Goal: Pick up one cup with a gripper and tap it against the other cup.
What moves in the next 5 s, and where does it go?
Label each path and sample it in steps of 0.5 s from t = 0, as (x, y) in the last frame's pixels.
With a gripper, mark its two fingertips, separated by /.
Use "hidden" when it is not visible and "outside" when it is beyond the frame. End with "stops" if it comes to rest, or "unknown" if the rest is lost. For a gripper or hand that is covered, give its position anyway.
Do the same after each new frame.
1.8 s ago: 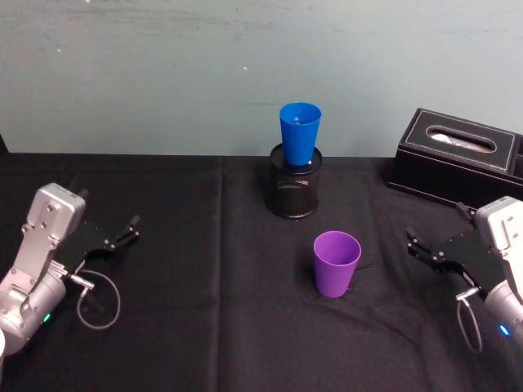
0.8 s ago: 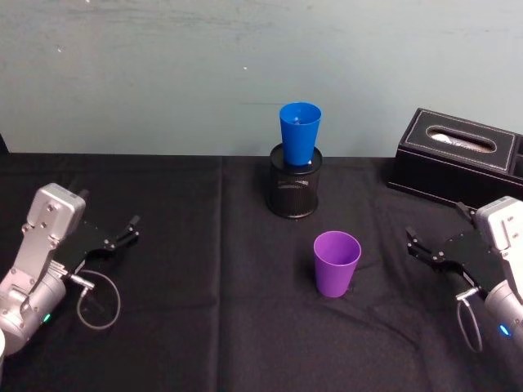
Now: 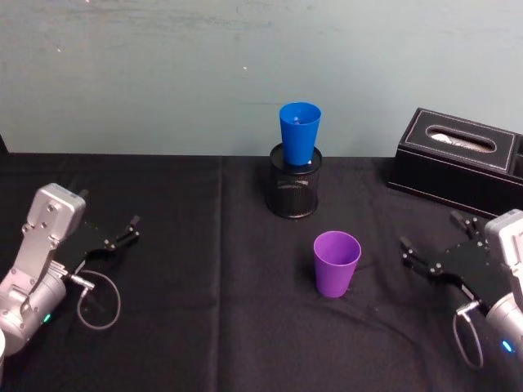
purple plastic cup: (336, 263) (336, 263) (336, 263) (336, 263) (336, 263) (336, 263) (336, 263) (337, 262) (337, 262) (337, 262) (340, 239)
robot's right gripper: (404, 243)/(452, 217) (382, 269)/(428, 245) (359, 285)/(404, 260) (331, 286)/(374, 259) (322, 273)/(364, 247) (314, 268)/(354, 243) (313, 266)/(353, 242) (316, 264)/(348, 244) (317, 263)/(347, 244) (317, 262)/(347, 244) (320, 253)/(349, 236)

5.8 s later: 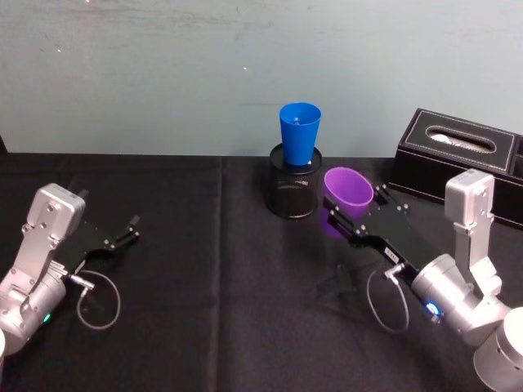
purple plastic cup: (346, 202) (343, 175) (344, 177) (341, 175) (332, 160) (328, 147) (325, 140) (322, 137) (319, 134) (324, 142) (339, 163)
robot's right gripper: (326, 201)/(358, 185) (323, 174)/(356, 159) (323, 175)/(356, 161) (319, 173)/(352, 158) (312, 157)/(344, 143) (309, 144)/(341, 131) (306, 138)/(337, 124) (302, 135)/(333, 121) (300, 131)/(331, 117) (305, 140)/(336, 126) (319, 161)/(350, 146)

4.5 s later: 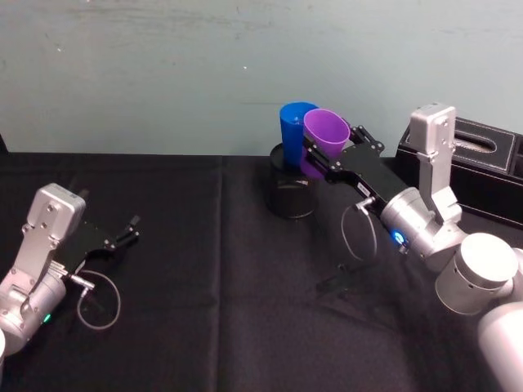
purple plastic cup: (324, 142) (339, 163) (344, 168) (346, 173) (353, 186) (362, 199) (366, 203) stops
robot's right gripper: (305, 140)/(336, 126) (319, 161)/(350, 146) (323, 167)/(354, 151) (323, 166)/(355, 151) (333, 185)/(364, 170) (341, 197)/(373, 181) (345, 202)/(377, 185) stops

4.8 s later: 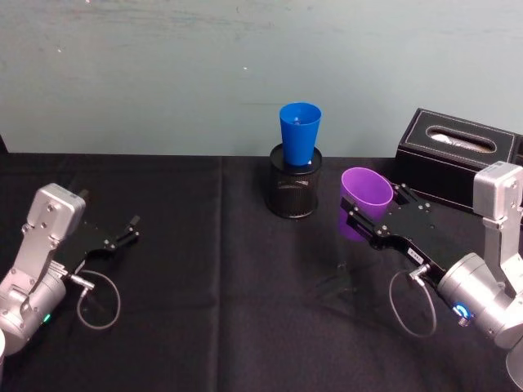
purple plastic cup: (364, 203) (364, 203) (363, 211) (359, 223) (356, 236) (353, 247) (349, 255) (344, 261) stops
robot's right gripper: (344, 201)/(376, 184) (344, 201)/(376, 184) (343, 202)/(375, 185) (339, 216)/(369, 199) (337, 234)/(367, 216) (335, 248)/(364, 230) (328, 255)/(356, 236) (326, 261)/(353, 242) stops

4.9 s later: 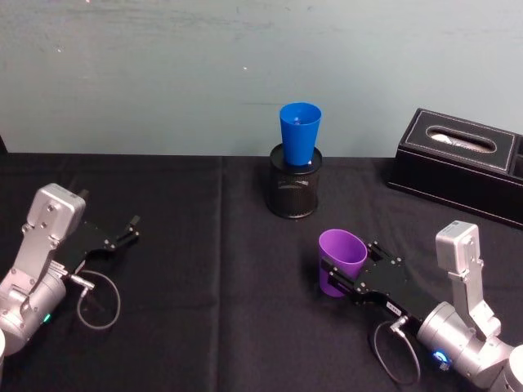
robot's right gripper: (323, 262)/(350, 243) (323, 262)/(351, 243) (323, 262)/(351, 243) (323, 262)/(351, 243) (323, 262)/(351, 242) (319, 266)/(356, 240) (319, 263)/(356, 237) (319, 253)/(357, 226) (316, 248)/(354, 220) (318, 246)/(357, 219) (338, 230)/(380, 208)

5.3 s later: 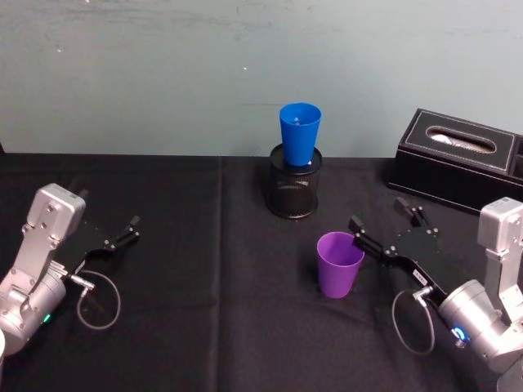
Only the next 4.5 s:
robot's right gripper: (351, 223)/(394, 204) (369, 220)/(414, 206) (374, 229)/(419, 215) (376, 237)/(421, 224) stops

